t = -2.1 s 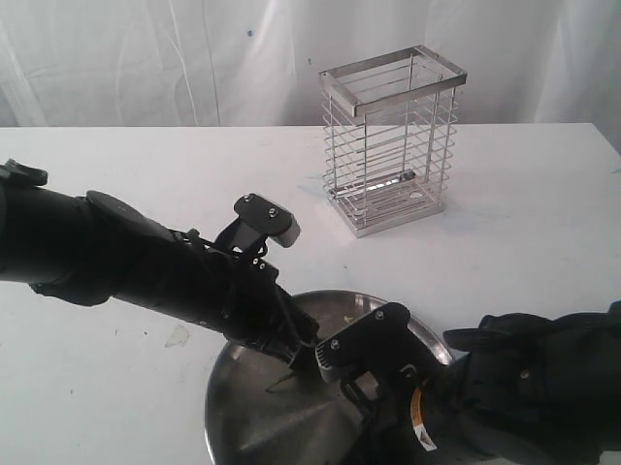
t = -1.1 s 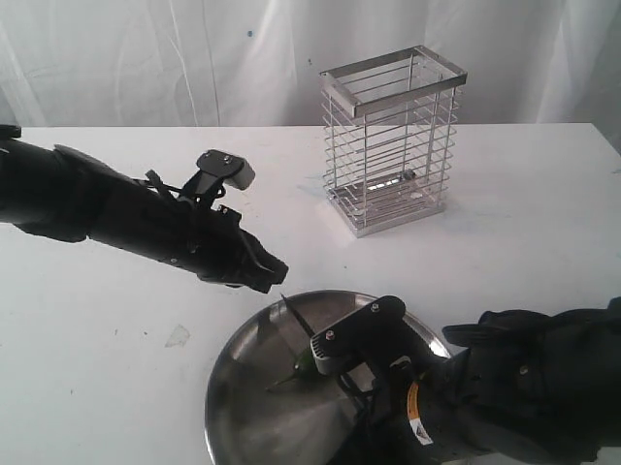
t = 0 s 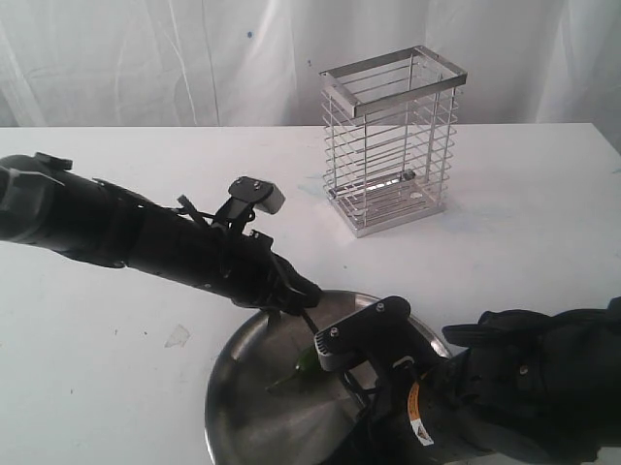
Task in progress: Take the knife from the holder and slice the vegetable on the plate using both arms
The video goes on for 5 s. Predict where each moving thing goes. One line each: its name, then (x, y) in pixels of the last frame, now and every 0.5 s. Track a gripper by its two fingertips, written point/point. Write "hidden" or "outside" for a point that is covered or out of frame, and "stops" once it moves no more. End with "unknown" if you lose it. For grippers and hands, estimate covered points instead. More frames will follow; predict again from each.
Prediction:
black knife: (353, 384) (354, 386) (355, 389) (357, 389) (360, 389) (364, 389) (380, 391) (387, 394) (388, 400) (394, 407) (406, 426)
round steel plate: (339, 397) (339, 397) (339, 397) (343, 398) (350, 398) (357, 399) (371, 399) (378, 402) (377, 406) (380, 408) (382, 412)
green vegetable with stem: (314, 360) (315, 361) (316, 362) (317, 362) hidden hidden hidden (343, 372) (343, 372) stops
robot's left gripper: (320, 298)/(322, 299) (329, 293)/(332, 293) (335, 320)/(337, 321) (323, 325)/(326, 326) (322, 308)/(324, 309) (297, 372)/(314, 387) (324, 381)/(347, 400) (331, 371)/(354, 384) (333, 372)/(358, 384) stops
robot's right gripper: (366, 450)/(381, 441) (366, 450)/(381, 441) (373, 454)/(388, 445) (375, 455)/(389, 446) outside/(412, 458) (388, 459)/(403, 449) outside/(417, 457) outside outside outside outside

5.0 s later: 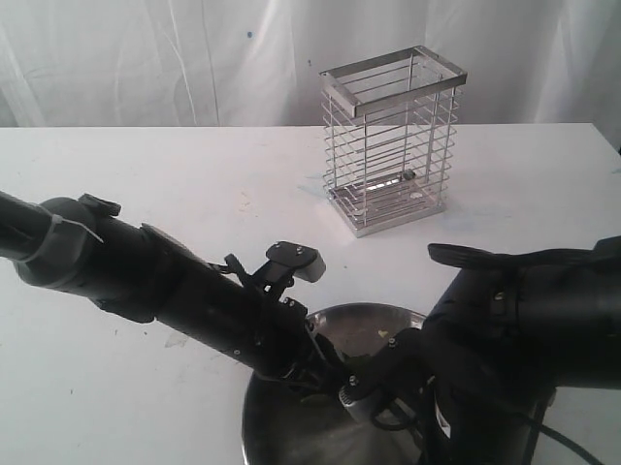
black knife: (406, 426) (419, 434) (427, 426) (431, 432) (407, 423) (410, 418) (434, 388) (435, 381) (444, 385) (460, 366) (497, 315)
round steel plate: (382, 412) (382, 411) (381, 409) (381, 409) (381, 409) (379, 408) (379, 407) (378, 397) stops
green vegetable with stem: (348, 373) (350, 372) (349, 366) (348, 369) (344, 370) (342, 373) (347, 382) (355, 379) (393, 385) (431, 398) (435, 401)
cut green vegetable slice: hidden hidden (368, 356) (368, 361) hidden hidden hidden hidden hidden hidden (390, 322)
robot's left gripper: (336, 374)/(361, 385) (336, 373)/(361, 383) (336, 369)/(362, 378) (336, 370)/(362, 378) (333, 370)/(358, 379) (340, 377)/(365, 386) (333, 391)/(358, 402) (336, 367)/(363, 373) (354, 337)/(380, 344) (350, 381)/(377, 393) (406, 408)/(452, 446)
robot's right gripper: outside outside outside outside outside outside/(499, 463) (492, 439)/(504, 423) (480, 457)/(493, 443) (476, 457)/(489, 444) (506, 430)/(518, 415) (532, 375)/(546, 362)

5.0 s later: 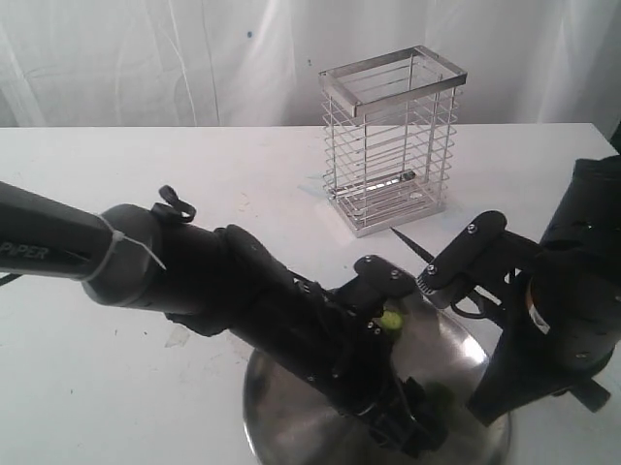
black knife: (497, 315) (483, 302) (479, 300) (477, 310) (476, 328) (461, 349) (426, 375) (411, 384) (395, 394) (383, 387) (380, 386)
green vegetable with stem: (435, 401) (437, 403) hidden hidden hidden hidden (303, 380) (296, 381) stops
robot's left gripper: (406, 408)/(452, 446) (421, 387)/(467, 434) (424, 388)/(456, 419) (406, 355)/(437, 387) (339, 378)/(372, 411) (311, 365)/(348, 407) (258, 325)/(300, 365) (257, 320)/(302, 354) stops
robot's right gripper: (532, 375)/(546, 362) (518, 361)/(532, 348) (512, 358)/(525, 344) (512, 342)/(526, 329) (506, 393)/(520, 381) (517, 416)/(529, 400) (489, 436)/(497, 417) (465, 437)/(470, 418) (448, 441)/(450, 421) (441, 426)/(443, 407) (440, 423)/(441, 404)

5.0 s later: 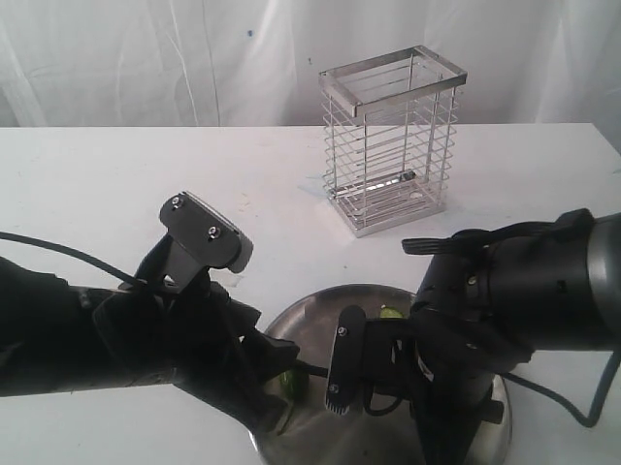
green vegetable with stem: (294, 385) (294, 385) (294, 385) (294, 385) (294, 385) (294, 385) (292, 390) (292, 397) (293, 390) stops
robot's left gripper: (258, 322)/(303, 355) (262, 333)/(276, 342) (269, 341)/(272, 342) (284, 310)/(286, 311) (300, 339)/(303, 339) (305, 354)/(308, 355) (303, 361)/(305, 361) (298, 363)/(300, 363) (295, 309)/(298, 310) (304, 349)/(307, 350) (313, 371)/(315, 371)

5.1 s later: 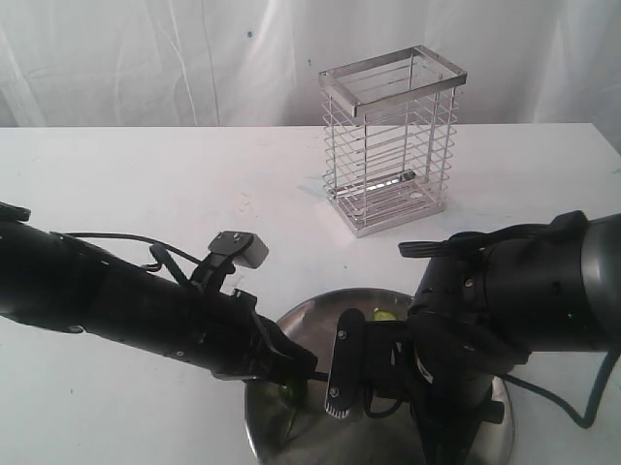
black knife: (379, 389) (380, 391) (383, 396) (382, 392) (382, 392) (380, 391) (381, 391) (393, 395) (407, 401) (412, 403) (416, 403)
round steel plate: (378, 394) (378, 395) (378, 395) (378, 395) (378, 395) (379, 396) (381, 399) (386, 400) (395, 399) (399, 399) (402, 399)
green vegetable with stem: (293, 390) (294, 392) (295, 394) (293, 387) (293, 387) (294, 387) hidden hidden (314, 389) (315, 389) (321, 388)
robot's left gripper: (314, 368)/(317, 369) (318, 364)/(320, 365) (318, 344)/(320, 345) (291, 360)/(294, 361) (317, 382)/(319, 383) (336, 367)/(338, 368) (343, 408)/(345, 410) (328, 368)/(330, 369) (295, 405)/(297, 407) (302, 381)/(327, 394) (311, 396)/(338, 411)
robot's right gripper: (440, 424)/(441, 406) (440, 424)/(441, 406) (444, 427)/(445, 409) (444, 427)/(445, 409) (443, 427)/(444, 408) (438, 424)/(440, 406) (443, 427)/(445, 409) (461, 435)/(463, 416) (476, 442)/(477, 423) stops

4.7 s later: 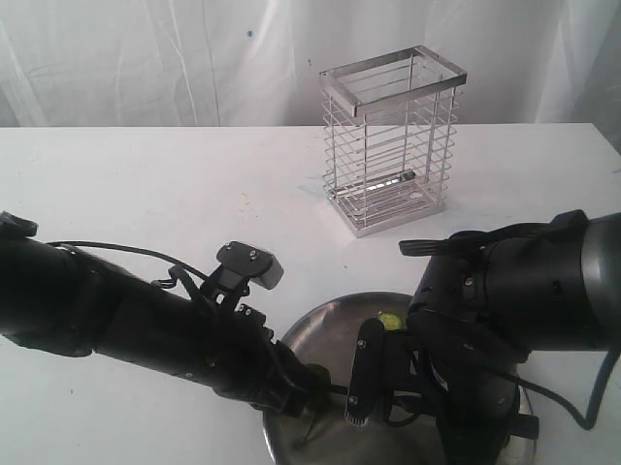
black knife: (412, 403) (418, 403) (439, 403) (447, 402) (469, 406) (430, 390) (441, 377) (444, 383) (447, 367) (432, 385) (423, 410)
round steel plate: (399, 399) (404, 398) (412, 398) stops
green vegetable with stem: (315, 389) (324, 387) (327, 383) stops
cut green vegetable slice: (389, 324) (393, 323) (404, 323) hidden hidden hidden hidden hidden hidden hidden hidden
robot's left gripper: (299, 378)/(325, 392) (318, 397)/(346, 411) (299, 388)/(328, 403) (301, 390)/(330, 403) (301, 392)/(331, 404) (303, 393)/(332, 406) (305, 395)/(334, 407) stops
robot's right gripper: (479, 443)/(480, 424) (481, 444)/(482, 425) (510, 448)/(510, 429) (516, 445)/(517, 426) (542, 446)/(543, 427) (505, 432)/(505, 413) (510, 416)/(510, 397) (520, 426)/(522, 407) (519, 406)/(521, 388) (499, 443)/(505, 425) outside/(501, 453)

